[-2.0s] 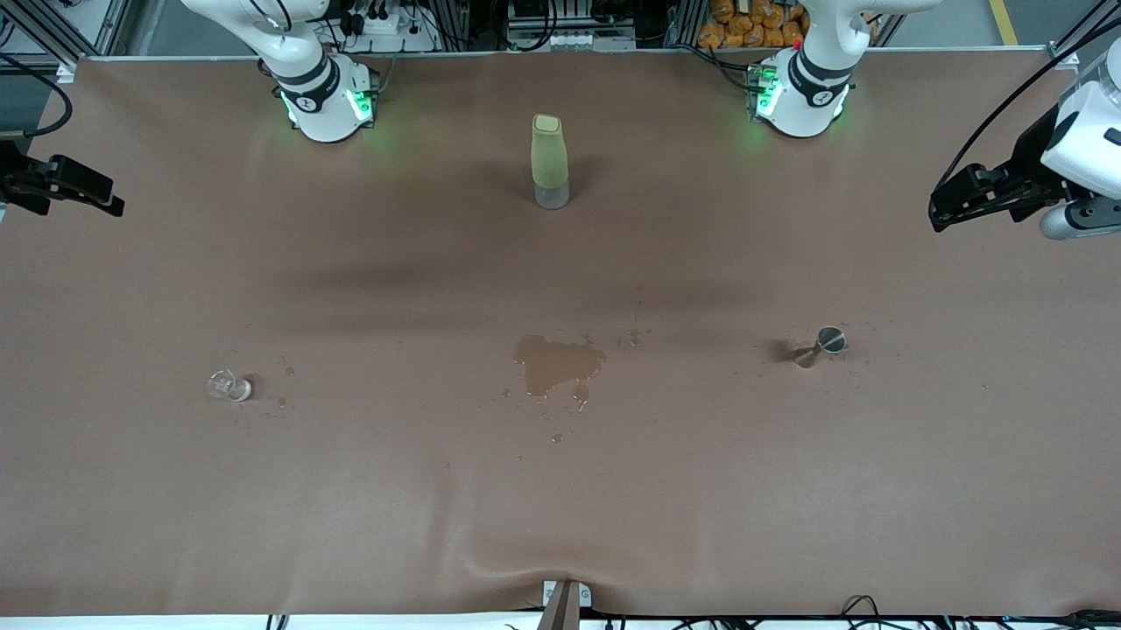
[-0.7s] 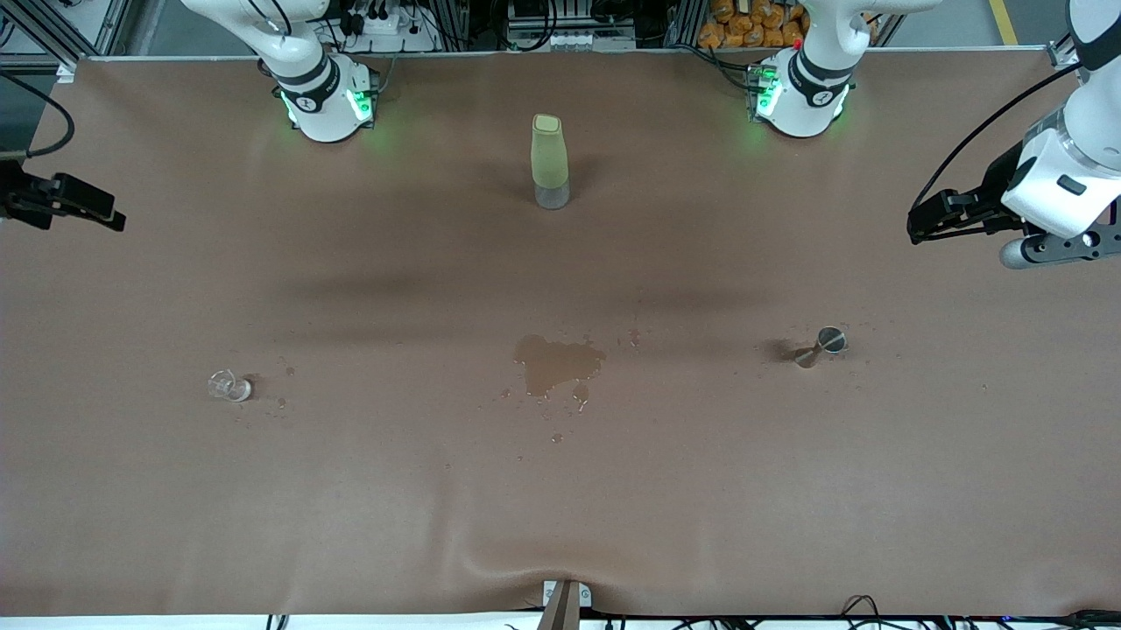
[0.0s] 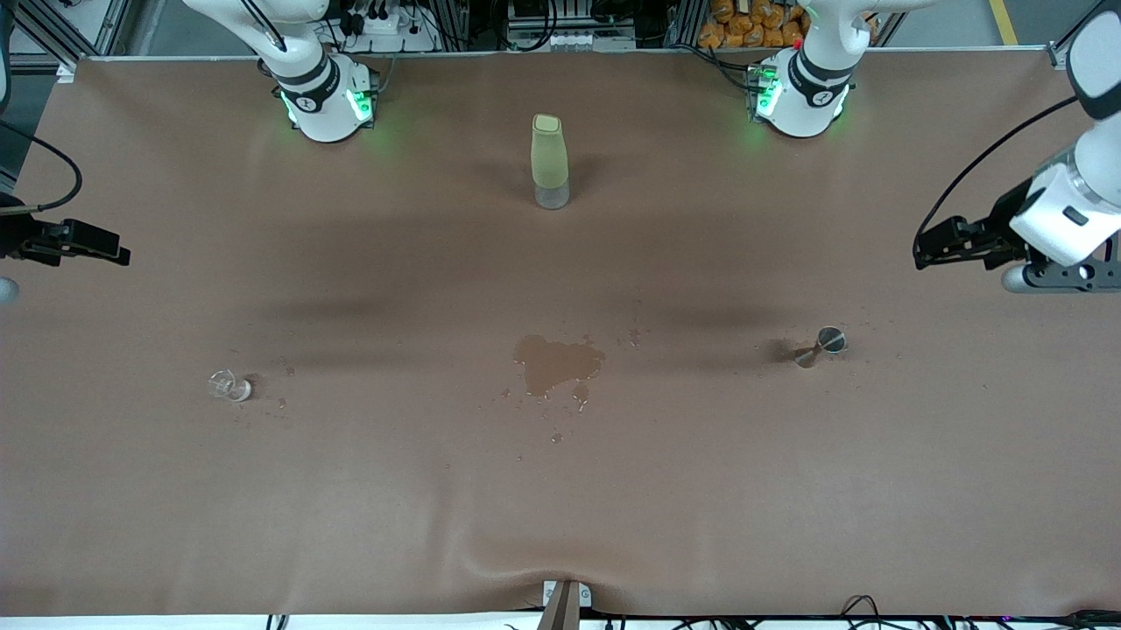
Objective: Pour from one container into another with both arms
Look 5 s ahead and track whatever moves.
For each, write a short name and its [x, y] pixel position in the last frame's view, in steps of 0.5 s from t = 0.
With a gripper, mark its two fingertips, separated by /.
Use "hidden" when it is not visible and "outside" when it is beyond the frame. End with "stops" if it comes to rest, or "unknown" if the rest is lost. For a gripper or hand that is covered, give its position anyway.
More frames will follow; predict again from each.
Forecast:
robot's left gripper: [919, 265]/[982, 266] [893, 287]/[947, 290] [895, 298]/[938, 315] [893, 313]/[922, 346] [874, 324]/[895, 366] [832, 334]/[843, 379] [827, 333]/[835, 375] [819, 334]/[826, 371] [819, 340]/[825, 373] [812, 341]/[818, 372] [806, 341]/[811, 368]
robot's right gripper: [62, 260]/[126, 259] [52, 292]/[113, 282] [67, 325]/[115, 305] [102, 355]/[132, 322] [129, 386]/[150, 341] [139, 391]/[159, 343] [172, 392]/[190, 346] [193, 400]/[214, 356] [197, 407]/[220, 364] [215, 413]/[237, 370] [229, 417]/[251, 375]

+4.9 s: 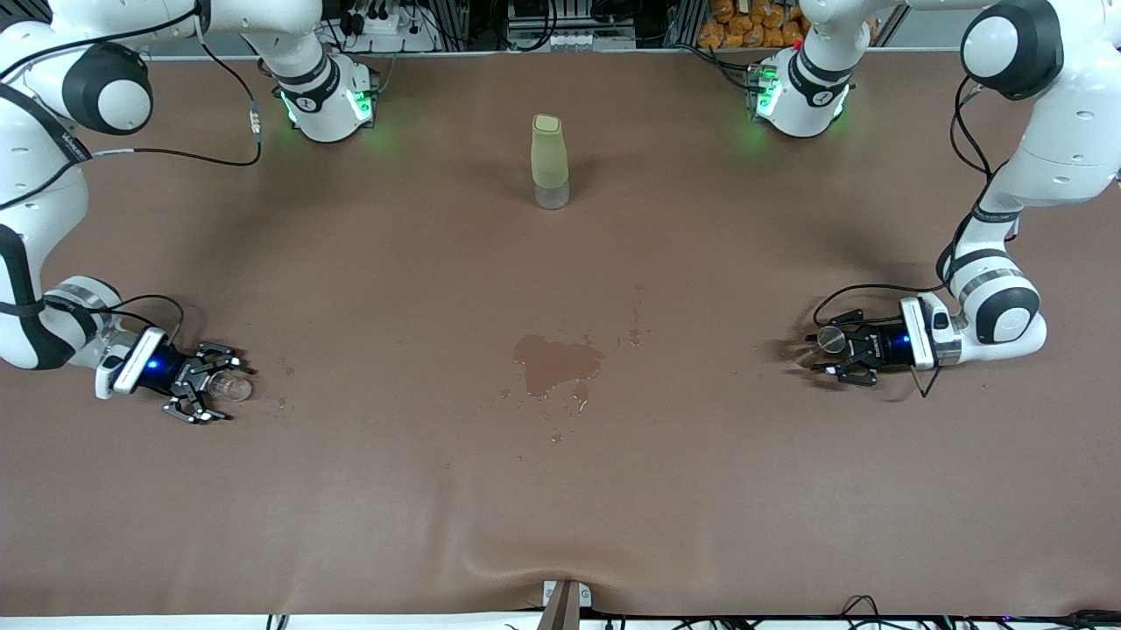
small clear glass beaker: [229, 387] [229, 387] [229, 387] [229, 387] [230, 386] [246, 393] [311, 403] [383, 419] [428, 410] [478, 395] [533, 383]
steel jigger: [821, 347] [821, 347] [821, 347] [821, 347] [820, 350] [816, 356] [770, 359] [688, 368] [638, 387] [603, 402] [585, 400]
robot's left gripper: [807, 341]/[812, 368] [804, 341]/[808, 366] [810, 344]/[814, 366] [810, 343]/[814, 364] [808, 348]/[810, 358] [805, 356]/[806, 366] [756, 355]/[756, 366] [674, 363]/[674, 375] [621, 386]/[622, 398] [588, 404]/[590, 416] [570, 402]/[572, 413]
robot's right gripper: [227, 416]/[249, 374] [235, 419]/[257, 377] [239, 418]/[259, 379] [256, 404]/[261, 393] [257, 402]/[261, 395] [277, 407]/[279, 400] [346, 412]/[348, 404] [425, 428]/[426, 419] [471, 423]/[472, 413] [525, 399]/[525, 390] [578, 392]/[579, 383]

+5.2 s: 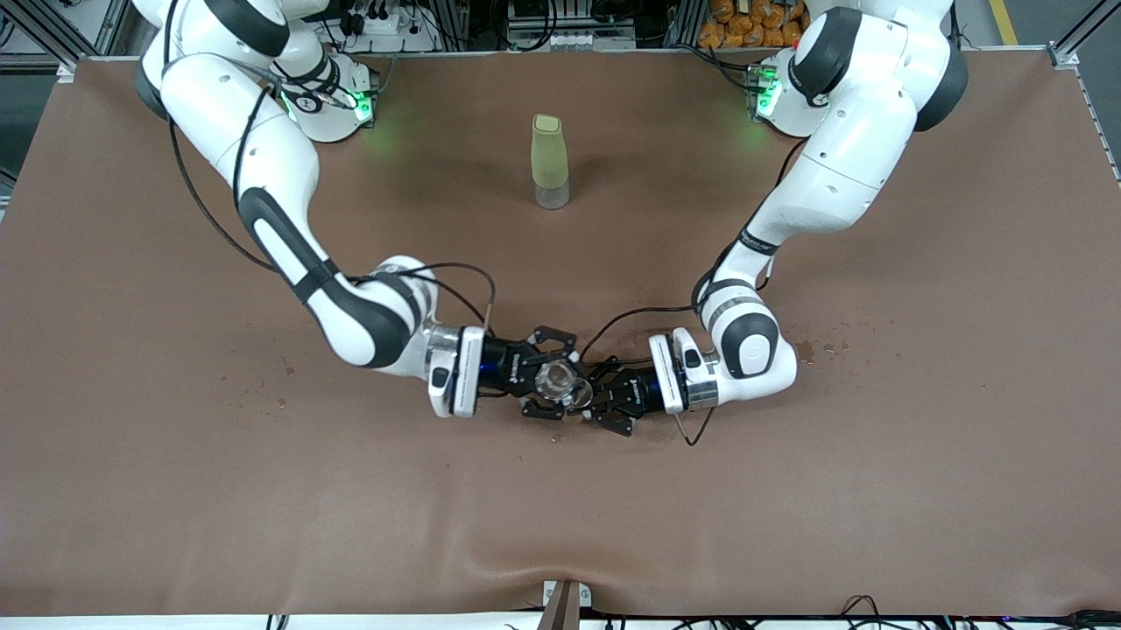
small clear glass beaker: [559, 378] [576, 363] [593, 348] [602, 338] [600, 334] [599, 331] [603, 327] [608, 327] stops
steel jigger: [576, 399] [582, 405] [588, 411] [592, 414] [591, 412] [590, 409] [591, 397] [599, 392] stops
robot's left gripper: [564, 401]/[566, 412] [563, 407]/[566, 418] [579, 418]/[581, 429] [582, 419]/[584, 430] [580, 416]/[582, 427] [579, 413]/[581, 424] [581, 398]/[583, 409] [589, 392]/[591, 403] stops
robot's right gripper: [599, 387]/[600, 377] [635, 369]/[637, 359] [651, 350]/[654, 341] [643, 356]/[646, 348] [641, 352]/[645, 344] [646, 339]/[650, 332] [650, 329]/[654, 323] [654, 326]/[657, 320] [659, 319]/[661, 315] stops

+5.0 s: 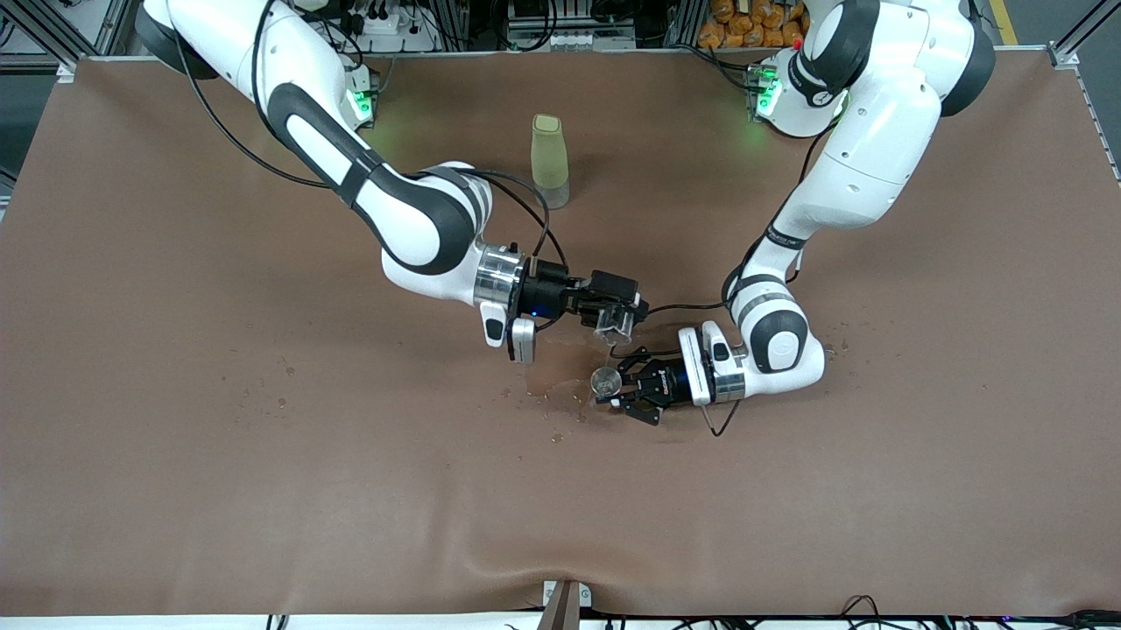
small clear glass beaker: [615, 326] [613, 331] [611, 336] [613, 341] [615, 342] [612, 346] [608, 352] [565, 384] [505, 425] [444, 434] [354, 405]
steel jigger: [604, 389] [604, 388] [604, 386] [603, 382] [607, 382] [612, 383] [628, 384] [677, 378] [735, 368] [807, 350] [827, 341]
robot's left gripper: [593, 389]/[595, 400] [593, 388]/[594, 399] [592, 386]/[594, 397] [592, 382]/[593, 393] [592, 380]/[594, 391] [602, 381]/[603, 392] [616, 384]/[617, 395] [646, 382]/[647, 393] [719, 366]/[720, 377] [794, 346]/[794, 357] [812, 338]/[813, 349]
robot's right gripper: [660, 317]/[663, 313] [659, 320]/[662, 317] [658, 326]/[660, 324] [660, 330]/[662, 328] [662, 329]/[664, 329] [665, 328]/[666, 328] [654, 341]/[657, 338] [612, 379]/[616, 372] [540, 431]/[544, 424] [473, 445]/[477, 437] [382, 413]/[385, 406]

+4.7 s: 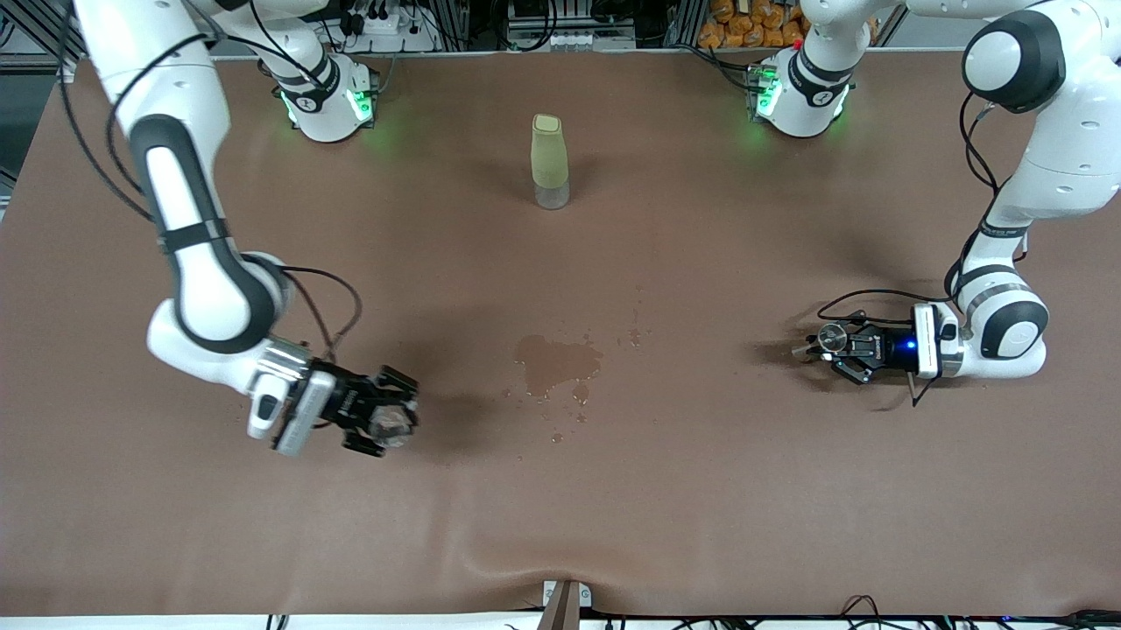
small clear glass beaker: [391, 423] [319, 388] [277, 377] [262, 381] [246, 385] [231, 389] stops
robot's left gripper: [807, 340]/[807, 351] [819, 336]/[819, 346] [827, 337]/[828, 347] [824, 334]/[824, 348] [831, 313]/[831, 357] [901, 301]/[893, 348] [953, 298]/[952, 345] [959, 289]/[972, 332] [943, 263]/[988, 294] [957, 238]/[1024, 255] [935, 221]/[1005, 234]
robot's right gripper: [425, 435]/[430, 427] [349, 397]/[352, 390] [303, 385]/[306, 378] [271, 397]/[274, 389] [260, 396]/[263, 389] [252, 412]/[264, 381] [233, 422]/[250, 376] [215, 429]/[231, 379] [220, 434]/[240, 379] [165, 398]/[203, 347] [106, 341]/[158, 301]

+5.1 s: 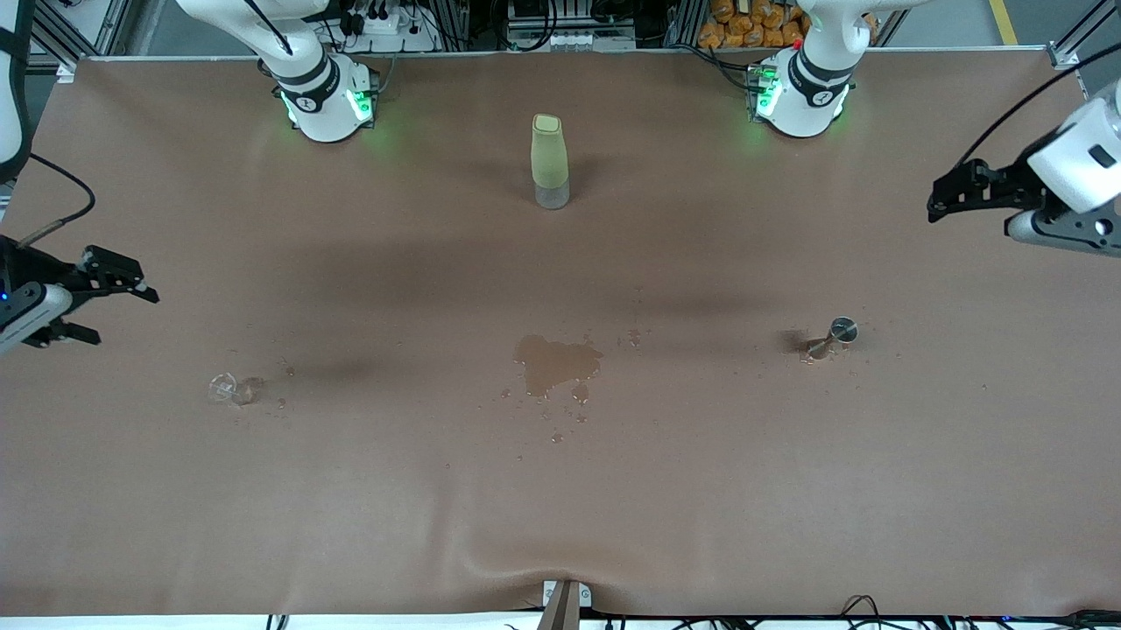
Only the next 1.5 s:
robot's left gripper: [932, 217]/[1002, 229] [934, 200]/[1003, 209] [940, 187]/[1013, 186] [933, 187]/[1005, 184]
robot's right gripper: [99, 336]/[153, 298] [82, 289]/[147, 274] [71, 253]/[131, 257] [46, 240]/[113, 244]

